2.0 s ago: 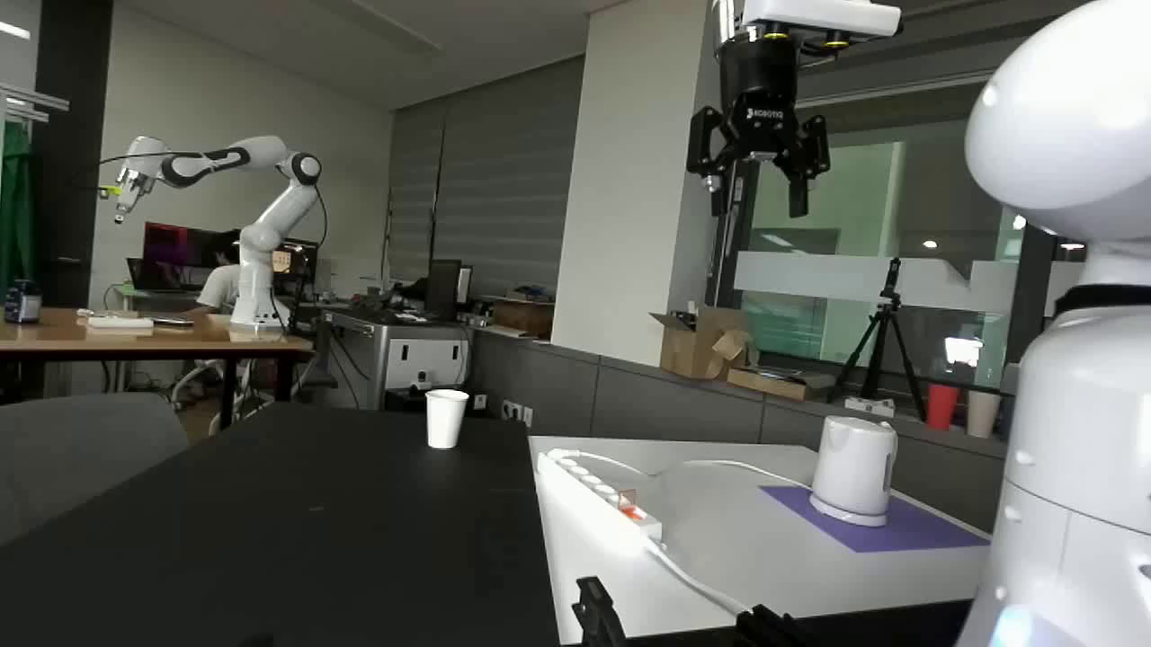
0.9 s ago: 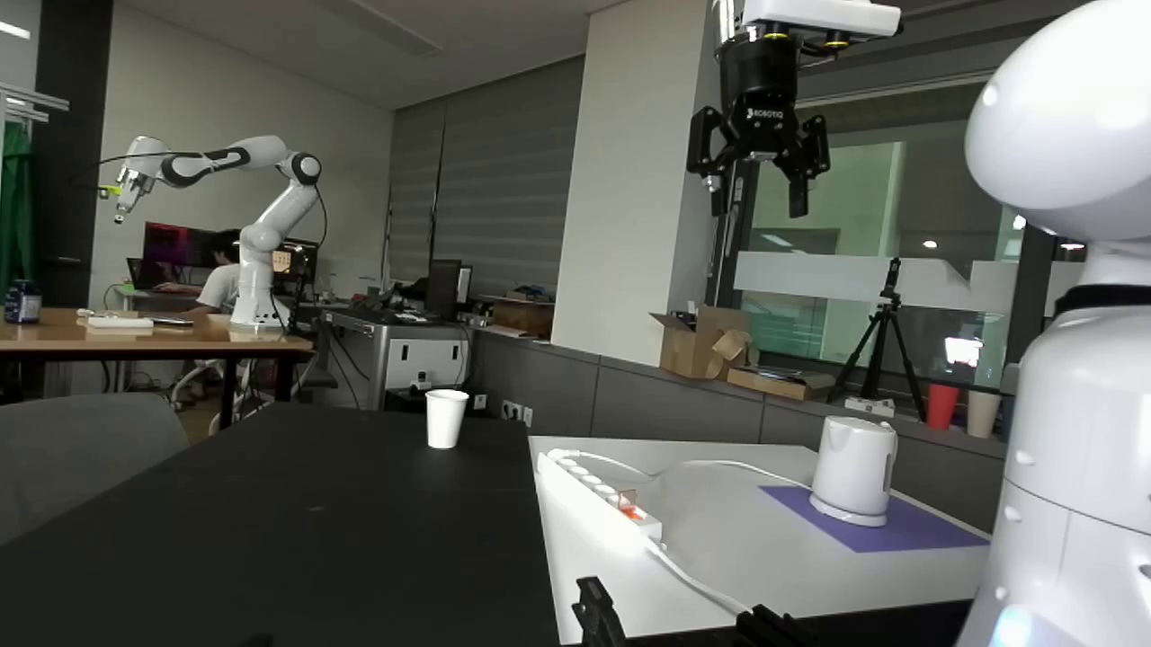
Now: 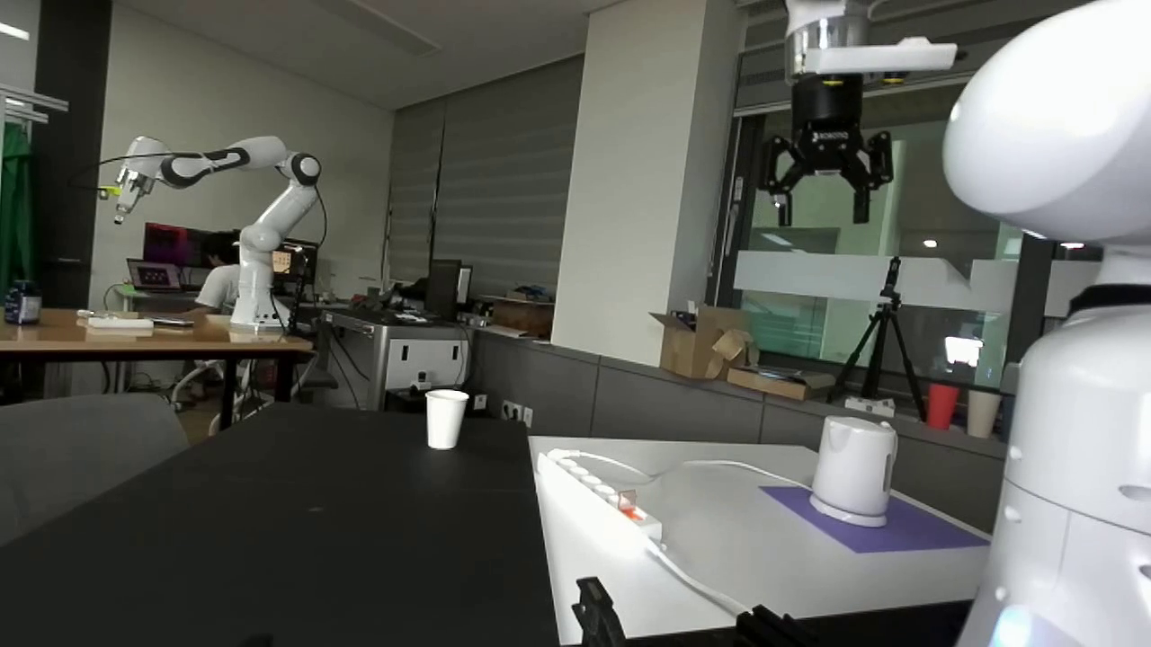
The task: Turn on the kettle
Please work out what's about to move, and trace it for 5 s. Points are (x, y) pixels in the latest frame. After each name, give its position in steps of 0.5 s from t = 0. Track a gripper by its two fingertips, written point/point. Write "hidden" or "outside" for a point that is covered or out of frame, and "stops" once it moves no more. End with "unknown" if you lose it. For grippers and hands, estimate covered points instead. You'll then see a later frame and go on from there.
gripper: (858, 224)/(790, 227) (928, 258)/(857, 258) (930, 262)/(860, 262) (930, 263)/(860, 263) (930, 263)/(860, 263) (966, 256)/(899, 257) (990, 260)/(939, 256) (965, 271)/(949, 267) (962, 277)/(962, 277) (954, 307)/(954, 306) (954, 304)/(954, 304)

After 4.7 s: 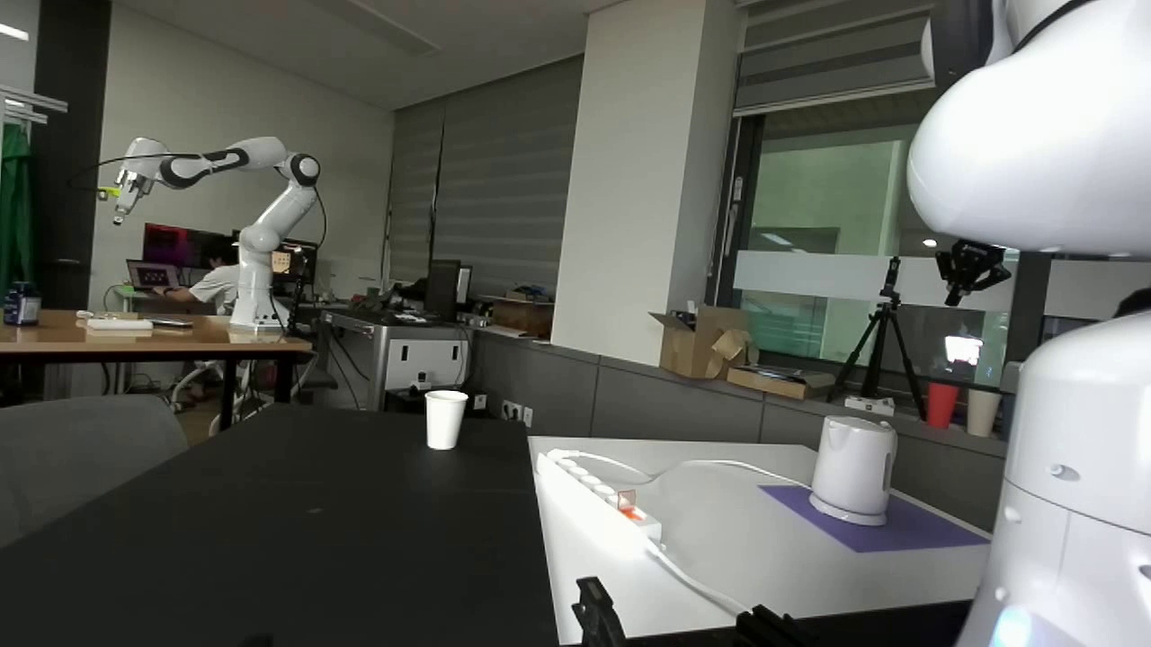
gripper: (954, 304)/(954, 304) (954, 304)/(954, 304) (954, 304)/(954, 304) (946, 313)/(945, 313) (938, 347)/(937, 347) (930, 375)/(929, 375) (914, 393)/(914, 393) (901, 405)/(901, 405) (898, 416)/(898, 416) (895, 421)/(895, 420) (890, 422)/(889, 422)

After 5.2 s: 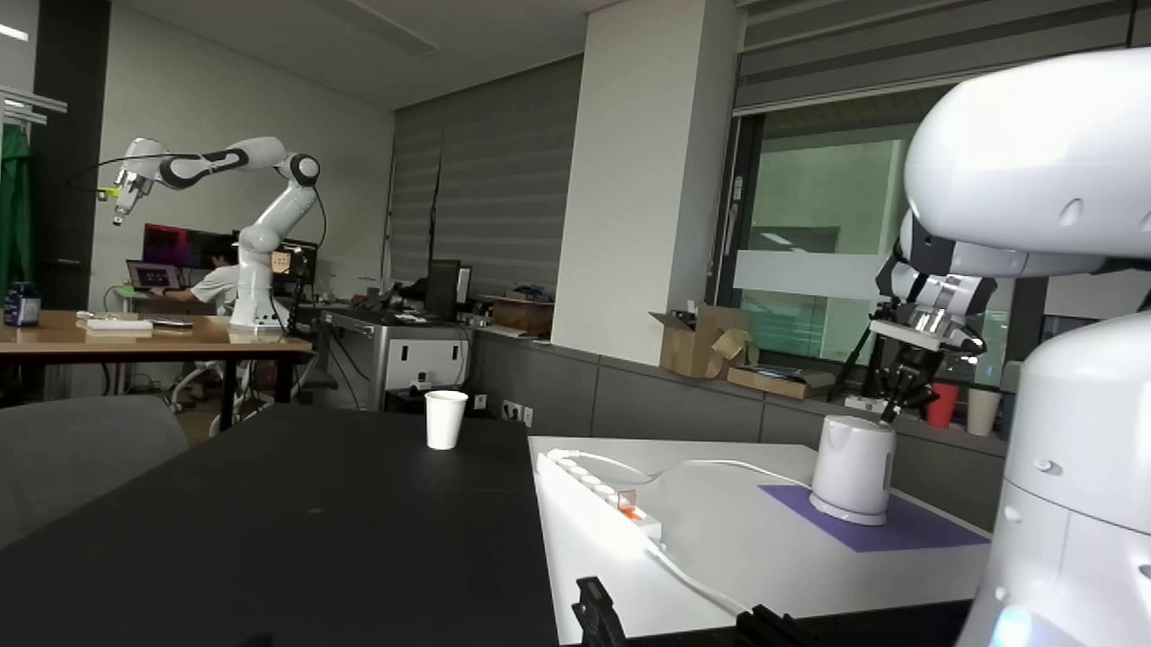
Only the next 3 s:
gripper: (889, 422)/(889, 422) (888, 424)/(888, 424) (887, 408)/(887, 407) (890, 379)/(889, 379) (879, 379)/(876, 378) (887, 380)/(861, 374) (899, 378)/(856, 369)

